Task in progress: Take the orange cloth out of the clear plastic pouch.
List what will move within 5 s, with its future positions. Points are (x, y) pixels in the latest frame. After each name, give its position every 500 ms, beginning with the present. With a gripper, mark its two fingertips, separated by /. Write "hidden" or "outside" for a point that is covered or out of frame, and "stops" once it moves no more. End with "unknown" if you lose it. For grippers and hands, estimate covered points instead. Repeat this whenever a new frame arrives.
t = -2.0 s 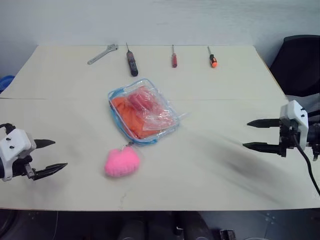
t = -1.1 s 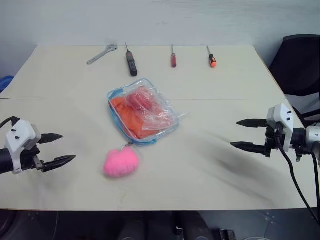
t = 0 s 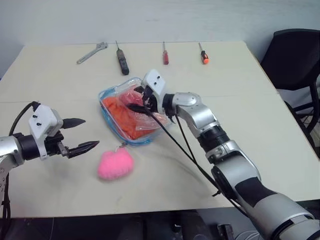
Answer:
clear plastic bag with red item: (143, 107) (139, 107) (140, 107) (141, 107) (142, 106) (143, 106) (141, 108) (142, 109) (145, 107) (160, 103) (205, 112)
clear pouch with blue trim: (134, 112) (130, 113) (130, 113) (130, 113) (130, 113) (130, 113) (127, 113) (128, 113) (127, 113) (127, 113) (131, 112)
orange cloth: (133, 113) (129, 113) (129, 113) (129, 113) (129, 113) (129, 113) (126, 113) (127, 113) (126, 113) (126, 113) (131, 113)
pink plush heart keychain: (115, 164) (112, 166) (112, 166) (112, 166) (112, 166) (112, 166) (109, 166) (110, 166) (109, 167) (109, 167) (112, 165)
left gripper: (86, 121)/(99, 142) (84, 122)/(98, 142) (84, 119)/(98, 139) (87, 117)/(101, 137) (91, 115)/(105, 136) (95, 114)/(109, 135) (100, 113)/(113, 134) (90, 113)/(105, 134) (89, 112)/(104, 132) (101, 108)/(115, 130) (117, 110)/(127, 132)
right gripper: (134, 89)/(126, 106) (134, 100)/(133, 102) (133, 88)/(127, 97) (134, 83)/(127, 95) (136, 82)/(131, 91) (138, 81)/(135, 88) (140, 81)/(130, 96) (136, 94)/(130, 105) (134, 99)/(132, 103) (147, 92)/(144, 97) (194, 92)/(185, 101)

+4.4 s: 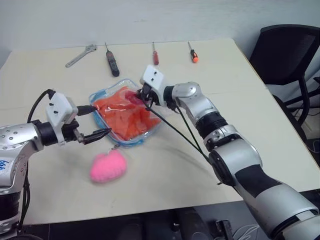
clear plastic bag with red item: (151, 101) (196, 111) (241, 120) (270, 126) (277, 126) (284, 127) (284, 128) (288, 129) (289, 130) (287, 129) (285, 128)
clear pouch with blue trim: (126, 113) (130, 112) (134, 112) (138, 111) (144, 110) (150, 109) (151, 108) (159, 111) (163, 115) (161, 116) (160, 116)
orange cloth: (126, 113) (130, 113) (134, 112) (138, 111) (144, 110) (150, 109) (151, 108) (159, 111) (163, 115) (161, 116) (159, 116)
pink plush heart keychain: (109, 167) (111, 165) (114, 163) (117, 162) (122, 160) (127, 158) (127, 158) (136, 152) (141, 153) stops
left gripper: (98, 108)/(112, 129) (114, 110)/(125, 132) (130, 111)/(138, 135) (127, 109)/(131, 133) (126, 102)/(127, 123) (126, 97)/(125, 114) (126, 104)/(126, 110) (133, 119)/(134, 122) (135, 122)/(138, 129) (123, 117)/(127, 132) (123, 111)/(122, 126)
right gripper: (137, 92)/(136, 96) (185, 92)/(177, 100) (233, 92)/(217, 104) (249, 86)/(233, 105) (224, 106)/(216, 130) (206, 123)/(202, 149) (208, 124)/(204, 150) (205, 127)/(202, 154) (204, 128)/(201, 156) (203, 129)/(201, 156) (204, 132)/(201, 158)

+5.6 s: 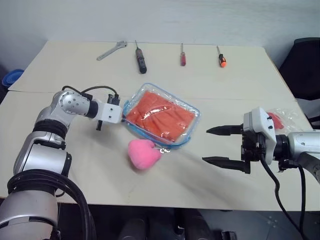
clear plastic bag with red item: (286, 128) (286, 128) (285, 128) (286, 128) (285, 128) (282, 127) (279, 126) (276, 124) (278, 125) (278, 125) (282, 127)
pink plush heart keychain: (144, 154) (147, 154) (158, 159) (159, 159) (163, 157) (161, 156) (154, 156) (138, 156) (92, 149) (94, 149) (98, 146)
left gripper: (126, 118)/(126, 121) (129, 125)/(129, 127) (131, 136)/(133, 138) (129, 136)/(132, 151) (161, 154)/(158, 168) (154, 156)/(153, 163) (145, 157)/(144, 161) (128, 158)/(127, 162) (78, 151)/(79, 155) (89, 153)/(93, 162) (106, 124)/(112, 143)
right gripper: (206, 131)/(202, 158) (203, 128)/(200, 157) (197, 130)/(198, 158) (195, 127)/(196, 154) (187, 119)/(190, 143) (187, 120)/(191, 140) (188, 122)/(191, 135) (189, 125)/(191, 129) (191, 125)/(192, 127) (190, 125)/(192, 134) (190, 131)/(190, 155)

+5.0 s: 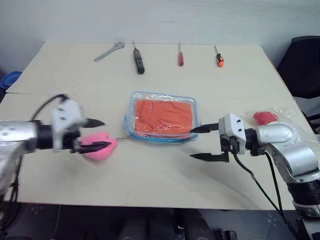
clear pouch with blue trim: (162, 118) (165, 117) (166, 118) (164, 118) (163, 116) (161, 116) (161, 116) (161, 116) (173, 120) (175, 120) (158, 118)
orange cloth: (163, 118) (165, 118) (165, 119) (164, 118) (163, 116) (161, 116) (161, 116) (161, 116) (171, 136) (183, 155) (203, 152)
pink plush heart keychain: (98, 146) (101, 145) (104, 145) (106, 145) (106, 145) (106, 145) (106, 145) (107, 145) (110, 144) (111, 143) (113, 150)
left gripper: (106, 124)/(112, 143) (143, 122)/(144, 137) (147, 125)/(149, 129) (149, 126)/(151, 129) (150, 127)/(152, 130) (150, 128)/(152, 131) (152, 126)/(155, 130) (154, 125)/(156, 127) (154, 122)/(156, 125) (150, 118)/(152, 121) (142, 123)/(143, 126)
right gripper: (190, 131)/(190, 155) (189, 138)/(186, 162) (189, 143)/(186, 164) (166, 125)/(164, 136) (166, 125)/(162, 138) (165, 127)/(164, 130) (165, 128)/(165, 131) (166, 128)/(165, 131) (180, 146)/(180, 151) (196, 162)/(200, 168) (218, 154)/(222, 160)

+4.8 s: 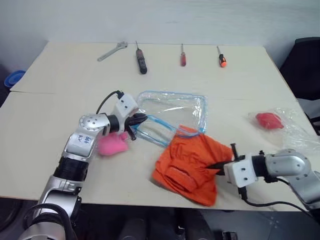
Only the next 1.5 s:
clear pouch with blue trim: (170, 118) (141, 119) (146, 131) (144, 131)
orange cloth: (191, 166) (219, 132) (213, 130) (214, 130)
pink plush heart keychain: (112, 143) (114, 162) (111, 175) (110, 175)
left gripper: (146, 115)/(148, 118) (134, 136)/(136, 138) (134, 149)/(136, 152) (110, 134)/(113, 156)
right gripper: (206, 167)/(214, 173) (237, 134)/(235, 140) (221, 140)/(218, 145) (258, 131)/(249, 153)

